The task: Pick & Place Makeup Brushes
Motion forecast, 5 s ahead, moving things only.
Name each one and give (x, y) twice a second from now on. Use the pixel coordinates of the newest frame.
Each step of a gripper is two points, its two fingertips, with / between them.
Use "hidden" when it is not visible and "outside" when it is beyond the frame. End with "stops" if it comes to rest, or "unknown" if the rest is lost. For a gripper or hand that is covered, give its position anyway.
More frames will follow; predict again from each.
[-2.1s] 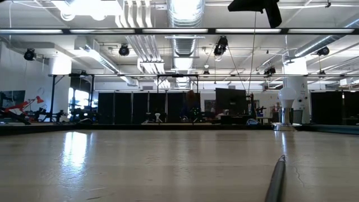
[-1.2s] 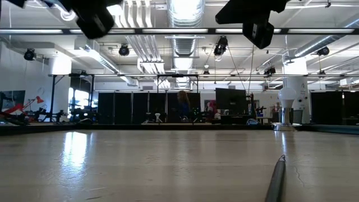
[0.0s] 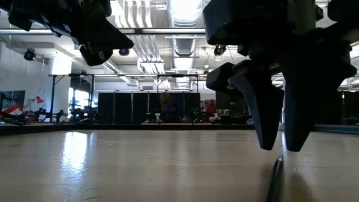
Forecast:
black makeup brush: (274, 184) (273, 183) (248, 174) (223, 164) (211, 161) (208, 162) (199, 158) (173, 123) (149, 43) (137, 15) (132, 15)
robot's left gripper: (131, 44)/(131, 44) (128, 47)/(128, 47) (123, 54)/(123, 52) (124, 45)/(124, 35) (123, 46)/(124, 35) (123, 48)/(123, 37) (122, 49)/(123, 39) (116, 46)/(117, 34) (111, 42)/(114, 30) (124, 26)/(127, 13) (151, 27)/(153, 14)
robot's right gripper: (283, 147)/(263, 147) (283, 158)/(276, 157) (267, 141)/(267, 141) (233, 62)/(233, 62) (230, 67)/(228, 68) (250, 133)/(236, 132) (238, 152)/(235, 152) (226, 123)/(226, 123) (180, 45)/(180, 45) (165, 25)/(165, 25) (161, 21)/(161, 21)

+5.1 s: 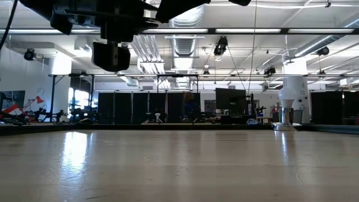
black makeup brush: (131, 15) (119, 16) hidden hidden hidden hidden hidden hidden hidden hidden hidden
robot's left gripper: (154, 24)/(156, 11) (138, 20)/(138, 19) outside outside outside outside outside outside (89, 12)/(89, 12) (128, 44)/(128, 44) (133, 54)/(133, 54)
robot's right gripper: (161, 21)/(161, 21) (154, 3)/(153, 3) outside outside outside outside outside outside outside (158, 17)/(158, 17) (215, 19)/(215, 19)

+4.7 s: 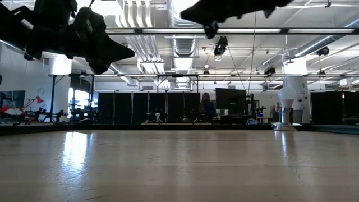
robot's left gripper: (133, 52)/(133, 52) (133, 55)/(133, 55) (132, 53)/(132, 53) (115, 47)/(115, 47) (100, 50)/(100, 50) (91, 58)/(91, 58) stops
robot's right gripper: (179, 16)/(179, 16) (231, 20)/(231, 21) (256, 29)/(256, 29) (278, 28)/(278, 28) (278, 42)/(278, 42) (278, 52)/(278, 52) (277, 65)/(277, 65) (277, 65)/(277, 65) (278, 51)/(278, 51) (277, 55)/(277, 55) (277, 55)/(277, 55)

